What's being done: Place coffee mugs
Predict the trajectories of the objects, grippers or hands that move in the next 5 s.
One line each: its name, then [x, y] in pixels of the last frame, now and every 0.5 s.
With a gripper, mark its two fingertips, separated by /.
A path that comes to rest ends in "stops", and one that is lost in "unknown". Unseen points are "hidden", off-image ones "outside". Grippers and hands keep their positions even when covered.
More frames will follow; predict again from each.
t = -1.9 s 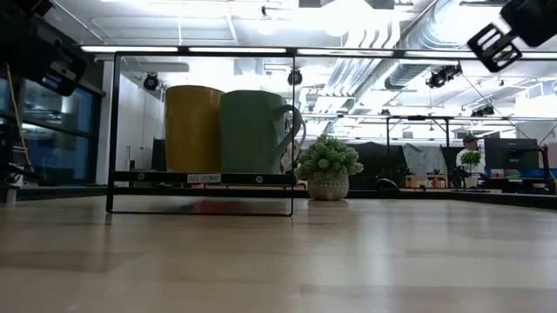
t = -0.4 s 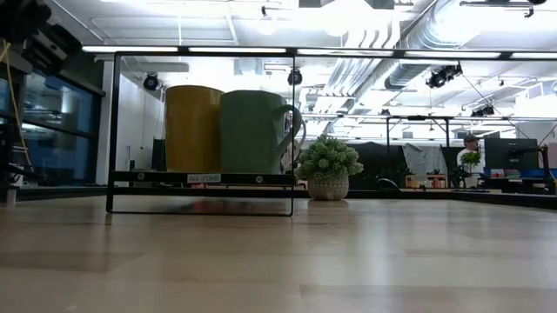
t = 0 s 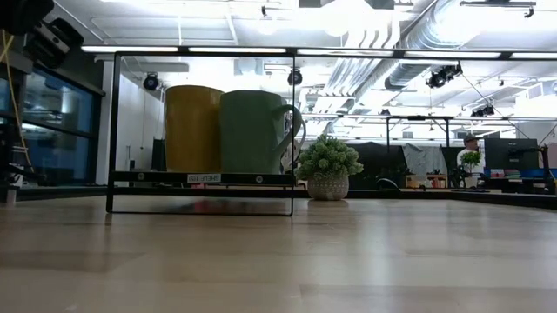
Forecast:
grey and white patterned mug: hidden hidden hidden hidden [555, 48] [420, 38] [270, 71] [207, 77] [175, 61] [146, 41] [117, 22]
black metal shelf rack: [205, 135] [205, 135] [205, 135] [205, 135] [205, 135] [205, 135] [198, 135] [178, 134] stops
yellow mug: [198, 130] [198, 130] [198, 130] [198, 130] [198, 130] [198, 130] [196, 130] [183, 130] stops
green mug: [258, 133] [258, 133] [258, 133] [258, 133] [258, 133] [258, 133] [254, 133] [236, 132] stops
white and blue mug: [271, 143] [271, 143] [271, 143] [271, 143] [271, 143] [271, 143] [269, 143] [258, 143] stops
robot's left gripper: outside outside outside outside outside outside outside outside outside [51, 26]/[25, 3] outside
robot's right gripper: outside outside outside outside outside [414, 102]/[413, 102] [256, 111]/[256, 111] [197, 132]/[197, 132] [235, 102]/[235, 102] [193, 73]/[193, 73] [175, 78]/[175, 78]

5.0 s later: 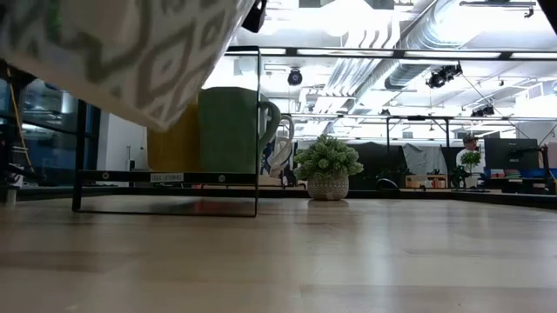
grey and white patterned mug: [117, 22] [141, 76] [181, 112] [177, 131] [173, 134] stops
robot's right gripper: [175, 78]/[175, 78] [168, 133]/[168, 133] [213, 165]/[213, 165] [199, 166]/[203, 168] [192, 146]/[200, 150] outside outside [499, 36]/[485, 43] [482, 60]/[469, 67] [486, 57]/[471, 62] [430, 65]/[420, 69]

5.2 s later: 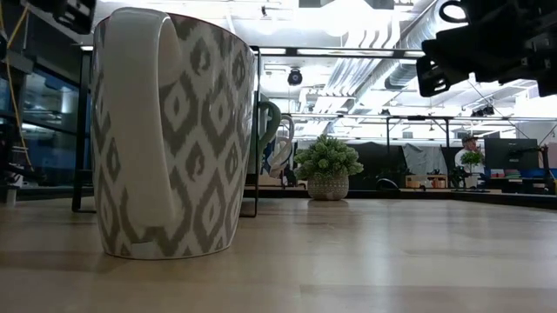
robot's left gripper: outside [119, 11]/outside [139, 39]/[130, 32] [151, 68]/[141, 60] [162, 100]/[152, 94] [159, 65]/[148, 55] [180, 70]/[170, 61] [185, 85]/[176, 77] [187, 97]/[182, 92] [178, 65]/[173, 59] [92, 1]/outside
robot's right gripper: [426, 67]/[417, 71] [427, 76]/[418, 80] [427, 79]/[419, 83] [428, 79]/[419, 84] [428, 81]/[419, 86] [429, 89]/[421, 94] [429, 89]/[421, 94] [430, 92]/[422, 97] [431, 93]/[423, 98] [445, 93]/[435, 98] [450, 94]/[439, 99]

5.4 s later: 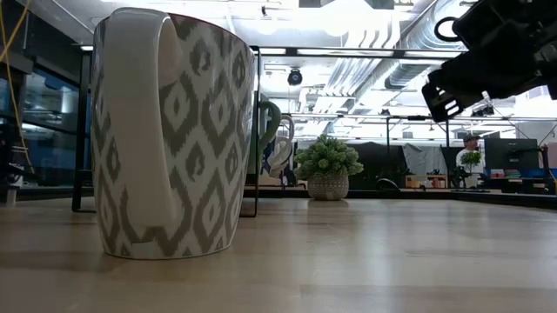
grey and white patterned mug: [173, 134] [173, 134] [173, 134] [173, 134] [173, 134] [173, 134] [173, 134] [140, 123] [100, 109] [55, 50] [49, 9]
robot's left gripper: outside outside [165, 22]/outside [184, 60]/[171, 17] [202, 83]/[198, 57] [201, 107]/[197, 87] [195, 145]/[191, 134] [204, 147]/[203, 137] [176, 141]/[176, 141] [125, 68]/[124, 68] outside
robot's right gripper: [432, 97]/[424, 103] [437, 120]/[429, 126] [445, 121]/[437, 127] [450, 127]/[442, 133] [465, 127]/[456, 133] [468, 135]/[458, 141] [470, 139]/[460, 145] [470, 138]/[460, 145] [471, 141]/[461, 147] [464, 145]/[455, 151] [455, 121]/[445, 127]

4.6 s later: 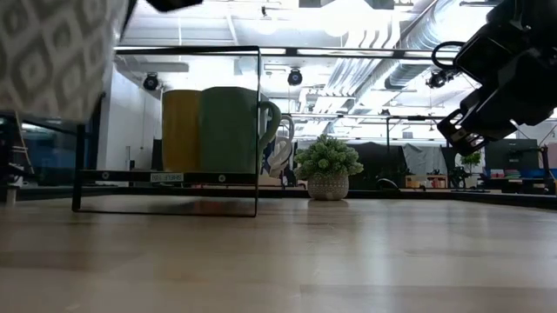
grey and white patterned mug: [45, 37] [50, 2] [92, 14] [118, 38] [127, 64] [123, 92] [126, 87] [136, 88] [129, 118] [134, 114] [142, 106]
black metal shelf rack: [175, 133] [175, 133] [175, 133] [175, 133] [176, 133] [178, 133] [191, 133] [192, 133] [198, 133] stops
yellow mug: [192, 132] [192, 132] [192, 132] [192, 132] [193, 132] [195, 132] [202, 131] [204, 131] [208, 131] [210, 132] [215, 132]
green mug: [236, 131] [236, 131] [236, 131] [236, 131] [237, 131] [240, 131] [255, 131] [258, 131] [262, 131] stops
white and blue mug: [259, 143] [259, 143] [259, 143] [259, 143] [259, 143] [261, 143] [269, 143] [270, 143] [273, 143] [276, 143] [280, 143]
robot's left gripper: [118, 51]/[116, 50] outside [129, 19]/[129, 19] [147, 47]/[146, 47] [155, 73]/[155, 73] [156, 95]/[155, 95] [162, 92]/[161, 92] [172, 92]/[171, 91] [165, 120]/[164, 120] [179, 109]/[178, 109] [177, 105]/[176, 105]
robot's right gripper: [464, 145]/[455, 151] [452, 111]/[442, 118] [440, 104]/[432, 110] [447, 101]/[438, 108] stops

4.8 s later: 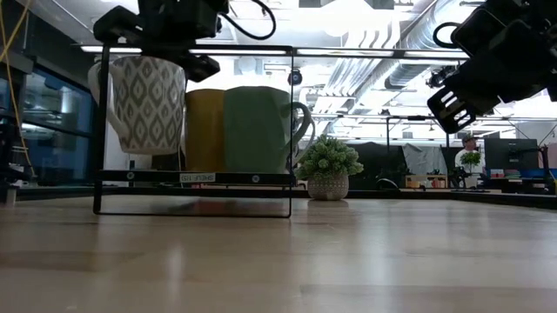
grey and white patterned mug: [142, 105] [143, 108] [145, 111] [146, 115] [148, 123] stops
robot's left gripper: [178, 106]/[177, 106] [178, 105]/[177, 105] [180, 110]/[179, 110] [180, 118]/[179, 118] [184, 118]/[181, 116] [185, 117]/[180, 116] [185, 118]/[178, 115] [179, 120]/[172, 118] [181, 97]/[174, 93] [134, 97]/[127, 94] [93, 100]/[88, 97]
robot's right gripper: [448, 102]/[439, 109] [448, 102]/[439, 109] [448, 103]/[439, 109] [450, 102]/[440, 109] [450, 102]/[441, 109] [450, 102]/[441, 109] [450, 102]/[441, 109] [451, 102]/[441, 109] [451, 104]/[442, 111] [427, 112]/[419, 117] [350, 54]/[349, 56]

